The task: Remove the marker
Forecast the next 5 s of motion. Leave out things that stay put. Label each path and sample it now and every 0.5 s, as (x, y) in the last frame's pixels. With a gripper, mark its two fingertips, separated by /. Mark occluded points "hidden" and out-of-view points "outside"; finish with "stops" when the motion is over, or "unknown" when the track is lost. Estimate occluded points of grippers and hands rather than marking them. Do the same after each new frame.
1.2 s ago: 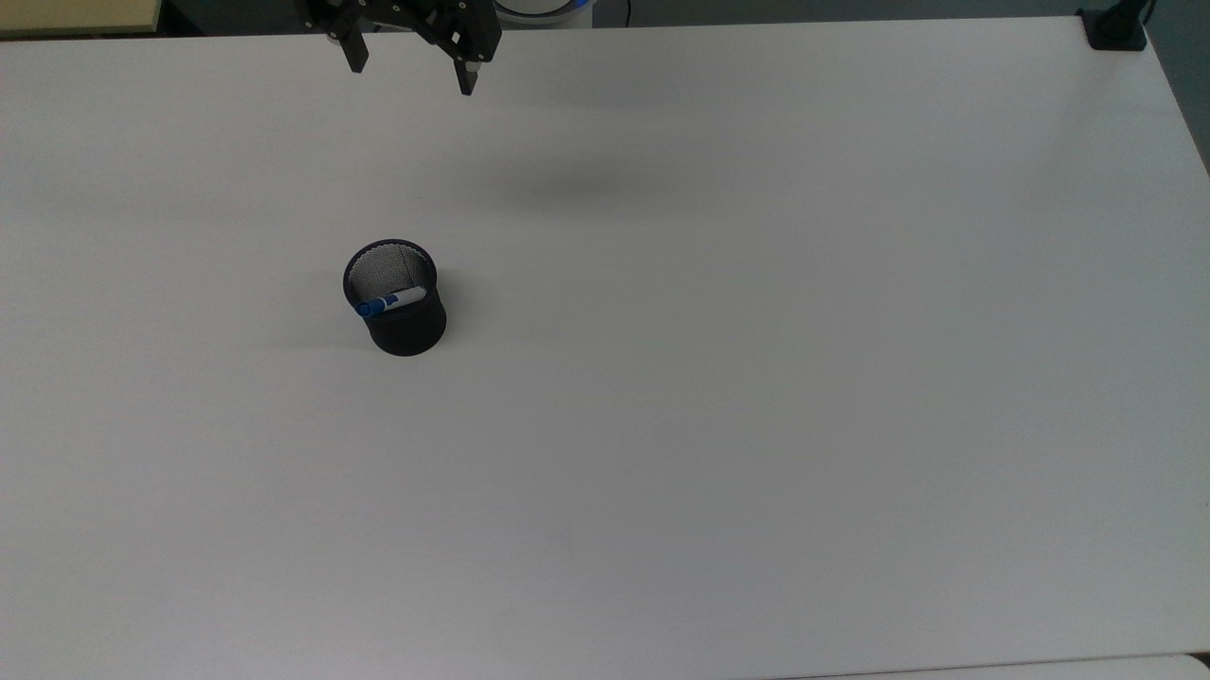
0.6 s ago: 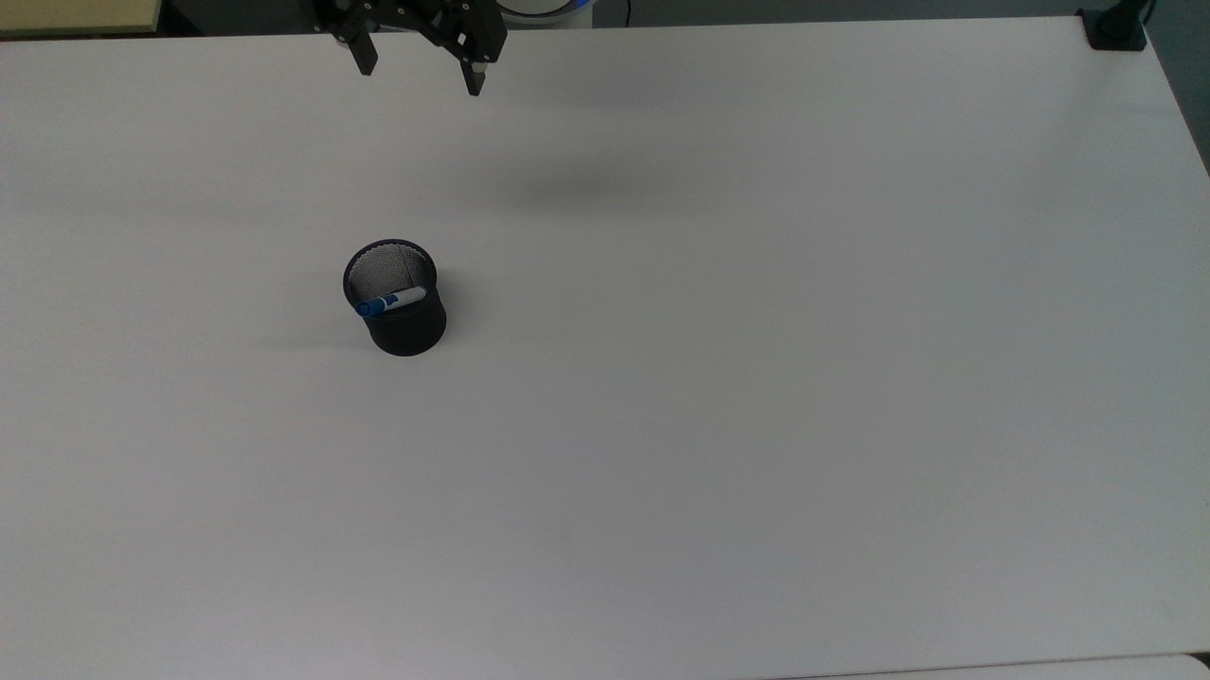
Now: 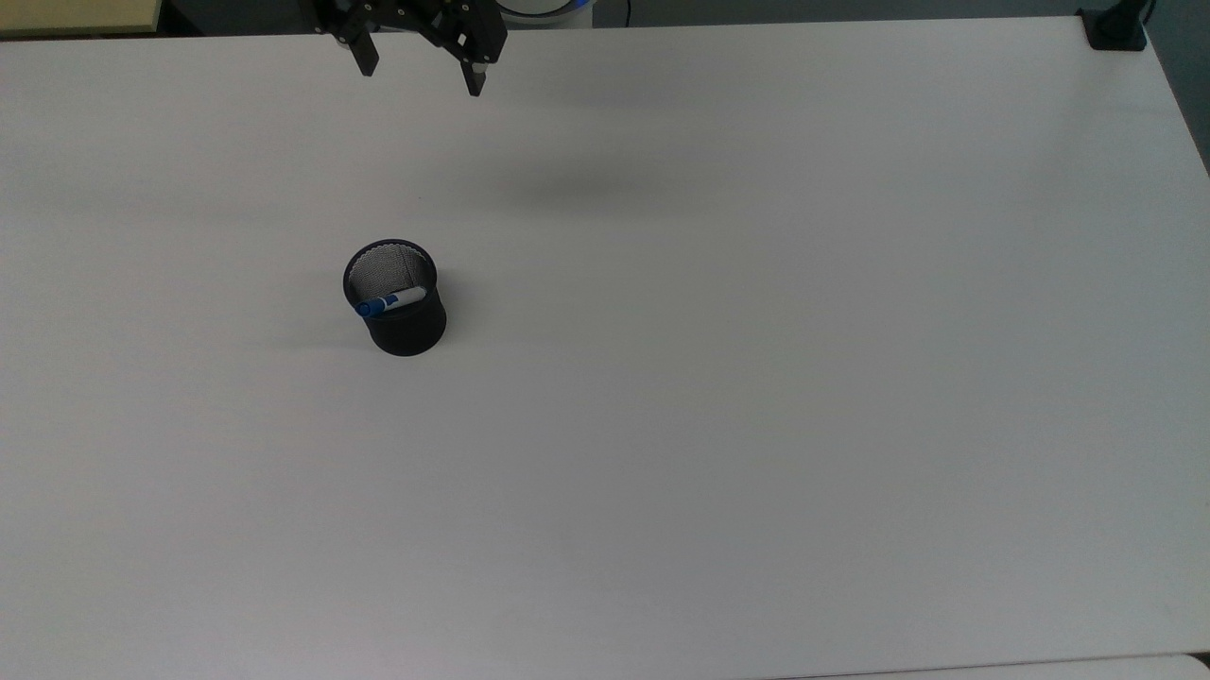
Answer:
gripper: (376, 70)/(472, 88) (377, 74)/(473, 91) (348, 71)/(447, 85) (303, 150)/(397, 169) (284, 231)/(368, 254) (296, 277)/(366, 298) (316, 305)/(374, 322) (321, 308)/(371, 322) (340, 306)/(392, 319) (368, 309)/(390, 314) (369, 306)/(386, 309)

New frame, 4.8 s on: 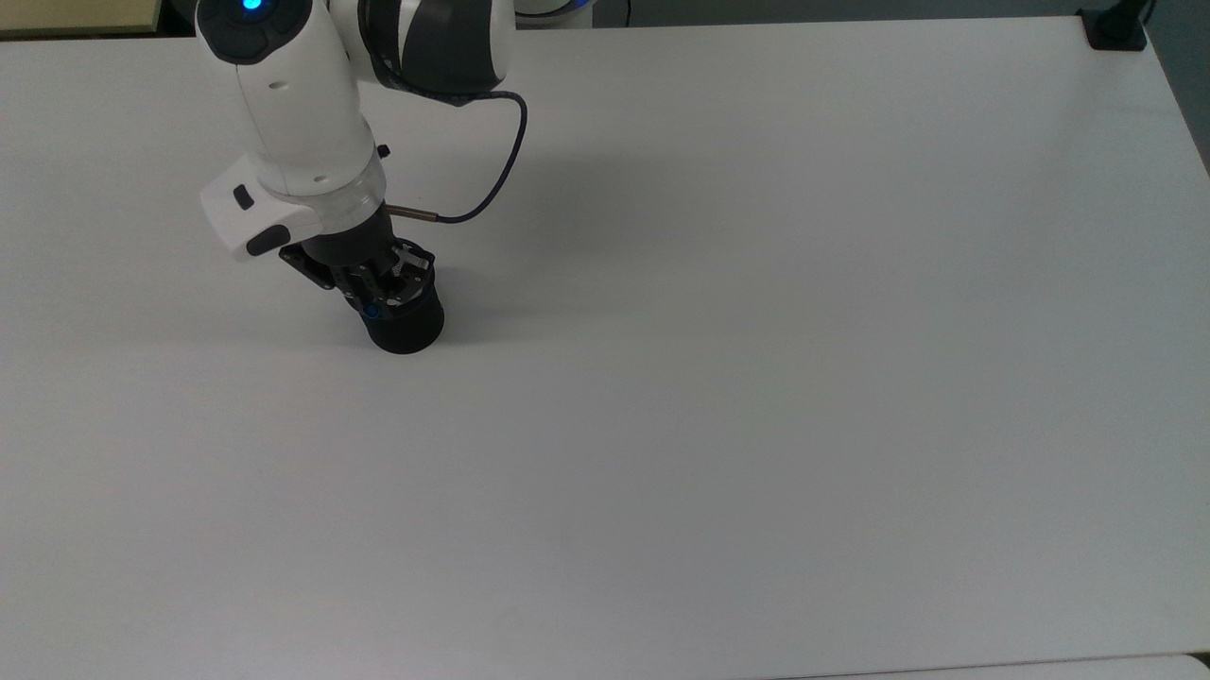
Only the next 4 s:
blue and white marker: (395, 298) (383, 279) (377, 216) (461, 179) hidden (571, 255) stops
gripper: (369, 308)/(387, 311) (353, 290)/(371, 293) (327, 223)/(348, 226) (427, 186)/(447, 187) (551, 240)/(568, 239) (566, 268)/(585, 267) (544, 275)/(599, 274) (431, 234)/(522, 243) (354, 146)/(450, 161)

